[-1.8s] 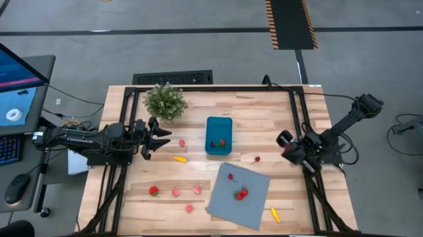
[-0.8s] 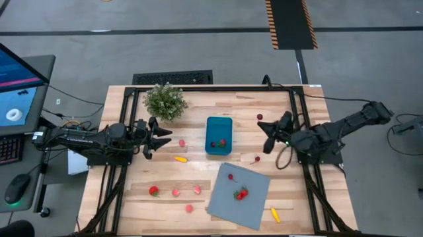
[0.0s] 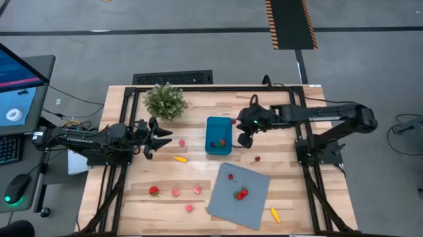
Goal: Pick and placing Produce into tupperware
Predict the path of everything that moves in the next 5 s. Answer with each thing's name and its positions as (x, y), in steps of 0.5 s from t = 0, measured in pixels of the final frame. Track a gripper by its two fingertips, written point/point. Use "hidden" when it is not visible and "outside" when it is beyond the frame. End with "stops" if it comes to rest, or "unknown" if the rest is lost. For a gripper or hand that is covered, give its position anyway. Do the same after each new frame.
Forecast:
dark red cherry: (233, 121) (221, 128) (213, 136) stops
robot's left gripper: (173, 133)/(172, 139) (173, 134)/(172, 140) (173, 134)/(172, 140) (173, 134)/(172, 141) (173, 134)/(172, 141) (173, 134)/(172, 140) (173, 134)/(172, 140) (175, 140)/(174, 146) (194, 157)/(191, 164) (213, 174)/(209, 181) (226, 181)/(222, 188)
robot's right gripper: (237, 128)/(237, 128) (226, 134)/(226, 134) (218, 141)/(218, 141) (217, 141)/(217, 141) (216, 142)/(218, 137) (217, 134)/(217, 130) (238, 142)/(238, 137) (251, 156)/(252, 150) (264, 162)/(265, 157) (277, 164)/(278, 158) (280, 164)/(281, 158)

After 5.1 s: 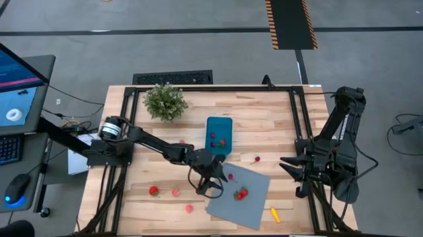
red strawberry: (239, 196) (239, 196) (239, 196) (239, 196) (239, 196) (242, 189) (243, 175) (217, 146) (185, 132) (178, 127) (177, 125)
robot's left gripper: (227, 184)/(223, 190) (233, 187)/(229, 193) (235, 188)/(231, 195) (237, 192)/(233, 199) (236, 193)/(235, 195) (239, 190)/(239, 190) (239, 173)/(239, 173) (211, 143)/(211, 143) (177, 131)/(177, 131) (171, 124)/(171, 124) (171, 127)/(171, 127)
robot's right gripper: (280, 164)/(281, 158) (280, 164)/(281, 158) (280, 164)/(281, 159) (280, 164)/(281, 159) (280, 164)/(280, 159) (280, 165)/(280, 159) (279, 163)/(280, 158) (276, 158)/(277, 153) (273, 156)/(275, 151) stops

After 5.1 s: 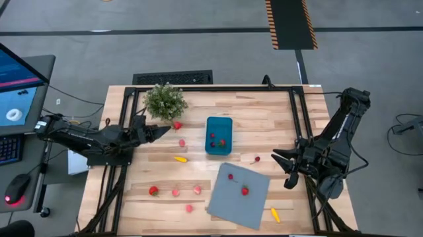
red strawberry: (177, 125) (180, 132) (185, 133) (191, 129) (197, 126) (207, 129) (216, 136) (215, 138) stops
robot's left gripper: (171, 127)/(171, 127) (175, 138)/(175, 138) (171, 122)/(171, 122) (173, 120)/(173, 120) (187, 123)/(187, 123) (207, 132)/(207, 132) (213, 135)/(213, 135) (213, 134)/(213, 134) (218, 132)/(218, 137) (202, 122)/(201, 127) (169, 125)/(168, 131)
robot's right gripper: (272, 154)/(273, 150) (269, 150)/(271, 146) (266, 148)/(268, 143) (263, 143)/(266, 139) (262, 143)/(265, 139) (262, 144)/(264, 140) (262, 144)/(265, 139) (260, 146)/(263, 142) (257, 144)/(260, 141) (251, 143)/(253, 139) (243, 144)/(244, 139)

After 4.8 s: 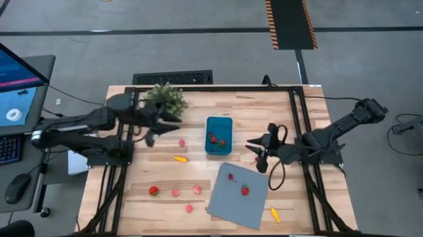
robot's left gripper: (181, 121)/(180, 126) (163, 136)/(161, 142) (163, 142)/(160, 148) (164, 146)/(162, 151) stops
robot's right gripper: (246, 146)/(247, 141) (240, 142)/(241, 137) (236, 151)/(237, 146) (243, 163)/(243, 158) (255, 164)/(254, 159) (253, 164)/(252, 159) (253, 166)/(251, 162) (253, 165)/(252, 161) (252, 164)/(252, 162) (249, 162)/(249, 162) (241, 156)/(241, 155)

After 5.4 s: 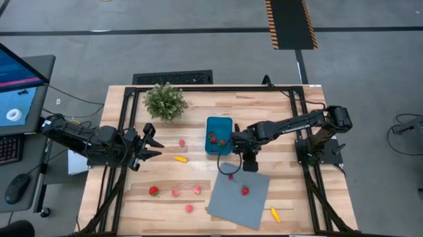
red cherry with stem: hidden hidden hidden hidden hidden hidden (255, 132) (262, 140) (284, 161) (288, 164) (268, 135)
robot's left gripper: (164, 147)/(162, 153) (164, 148)/(162, 153) (164, 149)/(161, 154) (163, 150)/(160, 155) (163, 150)/(160, 155) (161, 143)/(159, 149) (160, 141)/(158, 146) (161, 137)/(159, 142) (163, 137)/(161, 142) stops
robot's right gripper: (245, 160)/(245, 156) (248, 166)/(248, 160) (246, 166)/(246, 161) (248, 168)/(248, 163) (249, 163)/(249, 162) (242, 137)/(242, 137) (255, 127)/(255, 127) (265, 133)/(265, 132) (289, 155)/(289, 155) (296, 163)/(296, 163) (269, 128)/(269, 128)

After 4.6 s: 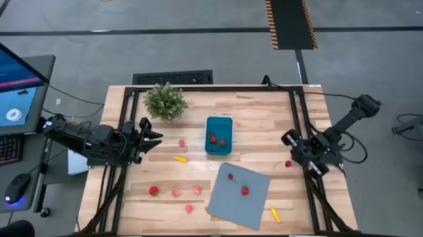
red cherry with stem: (288, 163) (262, 128) (244, 121) hidden hidden hidden hidden hidden hidden (218, 134) (218, 134)
robot's left gripper: (163, 136)/(162, 141) (164, 137)/(163, 142) (165, 136)/(164, 141) (166, 135)/(166, 140) (167, 137)/(167, 141) (167, 137)/(168, 141) (167, 137)/(168, 142) (168, 141)/(167, 146) (165, 164)/(162, 169) (162, 180)/(159, 185) (161, 191)/(159, 196)
robot's right gripper: (292, 158)/(292, 158) (266, 123)/(266, 123) (244, 116)/(244, 116) (220, 126)/(220, 126) (216, 131)/(216, 131) (216, 132)/(217, 130) (204, 134)/(205, 132) (210, 135)/(210, 125) (227, 153)/(225, 143) (231, 161)/(228, 151) (231, 162)/(229, 153)

